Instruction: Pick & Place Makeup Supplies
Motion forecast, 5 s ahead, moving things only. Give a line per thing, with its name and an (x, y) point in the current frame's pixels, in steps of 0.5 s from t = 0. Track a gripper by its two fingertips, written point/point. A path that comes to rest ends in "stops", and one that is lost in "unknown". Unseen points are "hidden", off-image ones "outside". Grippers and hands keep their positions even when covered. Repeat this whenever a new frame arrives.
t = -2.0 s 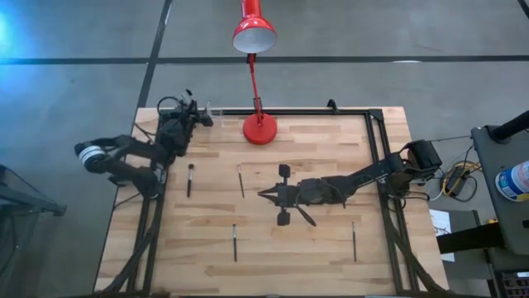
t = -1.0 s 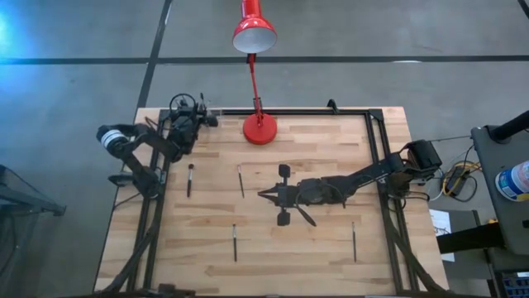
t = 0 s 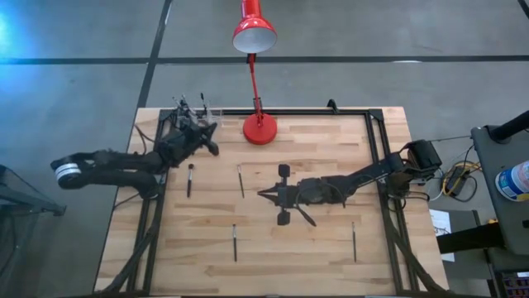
robot's left gripper: (216, 124)/(216, 124) (228, 156)/(228, 156) (216, 179)/(216, 179) (205, 187)/(206, 188) (202, 189)/(206, 192) (201, 191)/(204, 194) (200, 192)/(204, 195) (187, 178)/(192, 181) (187, 172)/(192, 174) (188, 174)/(192, 176) (197, 172)/(199, 173)

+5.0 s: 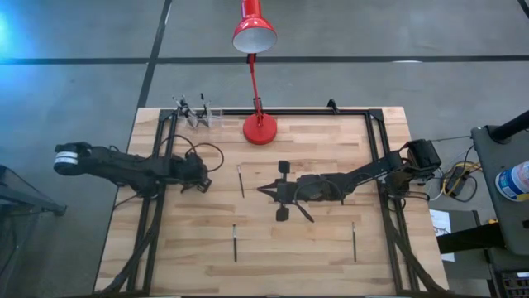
thick black makeup brush: (190, 178) (203, 166) (215, 155) (218, 139) (215, 120) (212, 101) (214, 106) (216, 112) stops
robot's left gripper: (197, 172)/(199, 173) (212, 165)/(213, 166) (225, 151)/(226, 152) (219, 125)/(220, 126) (210, 100)/(211, 101) (215, 95)/(216, 95) (217, 98)/(218, 99) (213, 99)/(216, 100) (224, 127)/(224, 127) (232, 167)/(232, 167) (233, 171)/(233, 171)
robot's right gripper: (258, 189)/(258, 189) (258, 189)/(258, 189) (258, 189)/(258, 189) (258, 189)/(258, 189) (258, 189)/(258, 189) (258, 189)/(258, 189) (258, 189)/(258, 189) (258, 189)/(258, 189) (260, 190)/(260, 190) (301, 203)/(301, 203) (347, 222)/(347, 222)

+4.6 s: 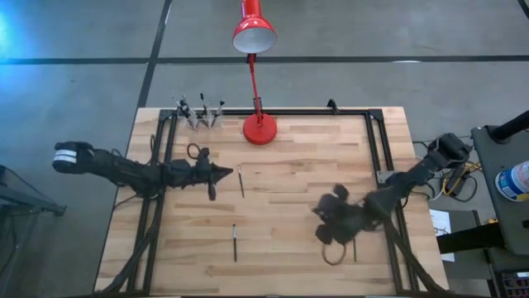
slim dark makeup brush: (354, 242) (354, 242) (354, 242) (354, 242) hidden (288, 201) (276, 200) (267, 198) (267, 198) (260, 181) (245, 156)
robot's left gripper: (232, 170)/(232, 170) (233, 171)/(233, 171) (235, 172)/(235, 172) (236, 172)/(236, 172) (237, 173)/(237, 174) (238, 179)/(238, 184) (253, 189)/(252, 194) (263, 195)/(262, 200) (269, 195)/(268, 200) (265, 184)/(265, 185) (231, 130)/(232, 130)
robot's right gripper: (311, 209)/(311, 209) (352, 223)/(353, 223) (353, 228)/(358, 226) (353, 228)/(355, 227) (344, 224)/(344, 224) (303, 205)/(303, 205) (270, 197)/(270, 197) (266, 197)/(266, 197) (265, 196)/(265, 196) (267, 192)/(267, 191) (273, 189)/(273, 186)

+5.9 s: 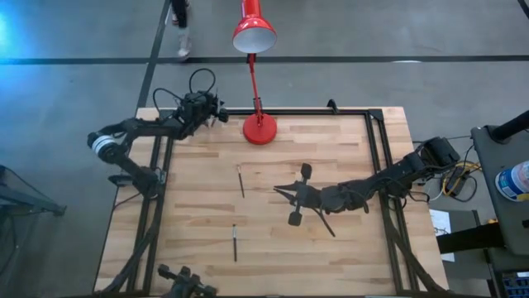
slim silver-tipped makeup brush: (241, 181) (241, 181) (241, 181) (241, 181) (239, 181) (231, 178) (232, 176) (233, 174) (239, 179) (243, 183) (244, 185)
robot's left gripper: (216, 99)/(216, 99) (210, 104)/(214, 105) (221, 127)/(222, 127) (228, 166)/(229, 167) (237, 166)/(241, 170) (237, 165)/(240, 169) (239, 170)/(239, 170) (240, 166)/(240, 166) (243, 169)/(243, 169) (255, 175)/(256, 179) (260, 177)/(261, 182)

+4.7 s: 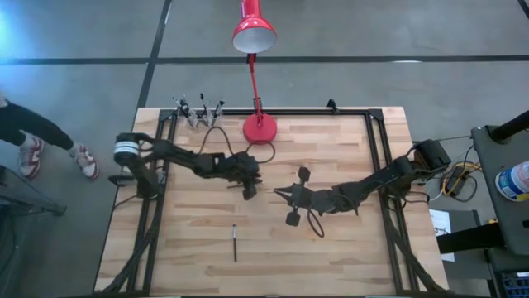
slim silver-tipped makeup brush: (244, 185) (244, 185) (244, 186) (245, 187) hidden hidden hidden hidden (252, 175) stops
robot's left gripper: (260, 177)/(261, 181) (259, 178)/(260, 182) (259, 182)/(259, 186) (260, 185)/(260, 190) (259, 185)/(259, 190) (259, 185)/(259, 190) (260, 186)/(260, 186) (259, 177)/(259, 177) (265, 168)/(265, 168) (258, 172)/(258, 172) (258, 172)/(258, 172)
robot's right gripper: (274, 191)/(274, 190) (274, 191)/(275, 190) (275, 191)/(275, 190) (275, 191)/(275, 190) (275, 191)/(275, 190) (275, 191)/(275, 190) (275, 191)/(275, 190) (275, 191)/(275, 190) (276, 191)/(276, 190) (268, 187)/(270, 181) (256, 181)/(259, 172)

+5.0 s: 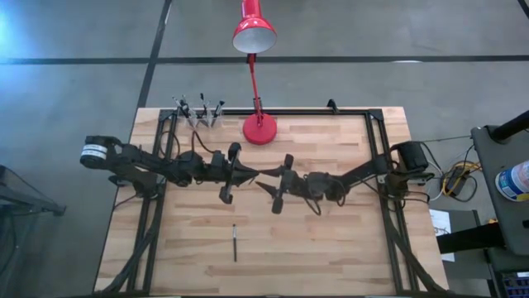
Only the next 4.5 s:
slim silver-tipped makeup brush: (254, 176) (254, 176) (255, 176) (254, 176) (254, 173) (228, 121) (212, 99) (214, 105) (215, 109) (216, 111)
robot's left gripper: (258, 172)/(258, 172) (257, 171)/(257, 171) (255, 174)/(255, 176) (258, 173)/(258, 179) (258, 169)/(258, 170) (231, 118)/(232, 118) (214, 93)/(215, 93) (215, 96)/(216, 97) (209, 98)/(212, 100) (223, 143)/(223, 143)
robot's right gripper: (256, 181)/(259, 172) (250, 179)/(251, 173) (254, 176)/(254, 176) (252, 179)/(252, 178) (252, 180)/(253, 178) (258, 179)/(259, 174) (260, 178)/(260, 178) (260, 181)/(260, 181) (260, 181)/(260, 181) (262, 185)/(262, 185)

